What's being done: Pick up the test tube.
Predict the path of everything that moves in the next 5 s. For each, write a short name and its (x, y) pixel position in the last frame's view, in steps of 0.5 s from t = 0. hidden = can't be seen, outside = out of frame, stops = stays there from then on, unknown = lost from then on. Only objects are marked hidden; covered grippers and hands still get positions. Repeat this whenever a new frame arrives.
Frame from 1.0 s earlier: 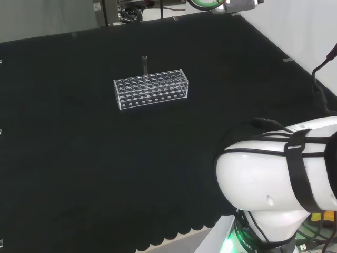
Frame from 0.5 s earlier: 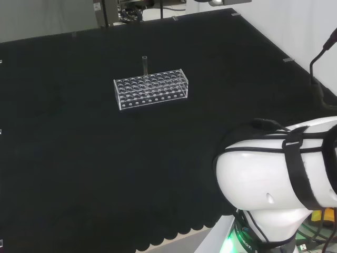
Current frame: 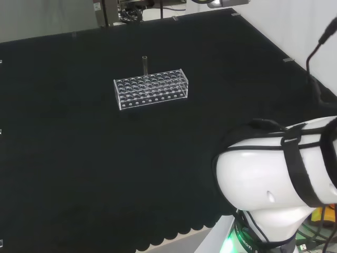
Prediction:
robot's hand: outside outside outside outside (142, 15) (143, 31) (141, 45) (143, 57) (145, 63) stops

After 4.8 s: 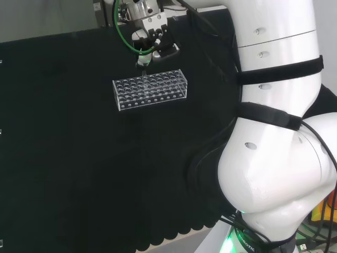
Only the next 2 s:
clear glass test tube: (144, 76) (144, 76) (144, 76) (144, 72) (145, 62)
robot's hand: (143, 64) (145, 65) (139, 62) (144, 56) (146, 45)

